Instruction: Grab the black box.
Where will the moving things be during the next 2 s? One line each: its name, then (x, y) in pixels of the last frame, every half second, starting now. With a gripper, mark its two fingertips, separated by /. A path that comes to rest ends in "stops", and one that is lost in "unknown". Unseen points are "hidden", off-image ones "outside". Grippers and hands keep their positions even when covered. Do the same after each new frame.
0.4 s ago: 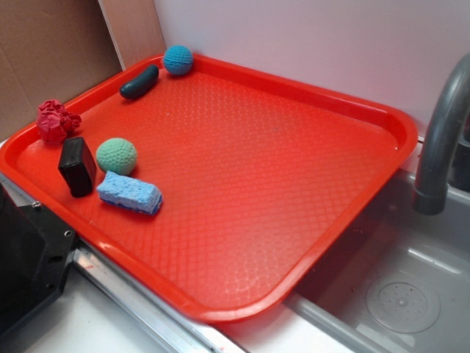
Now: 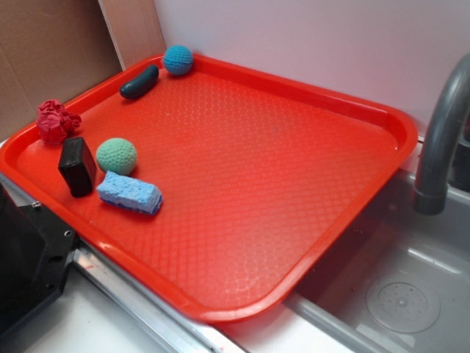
black box: (77, 167) (77, 167) (77, 167) (79, 167) (68, 118)
blue sponge: (130, 193) (130, 193) (130, 193) (120, 212) (126, 225)
robot's right gripper: outside (5, 87)/(62, 87) (39, 147)/(96, 147) (61, 179)/(112, 182) (59, 146)/(94, 152)

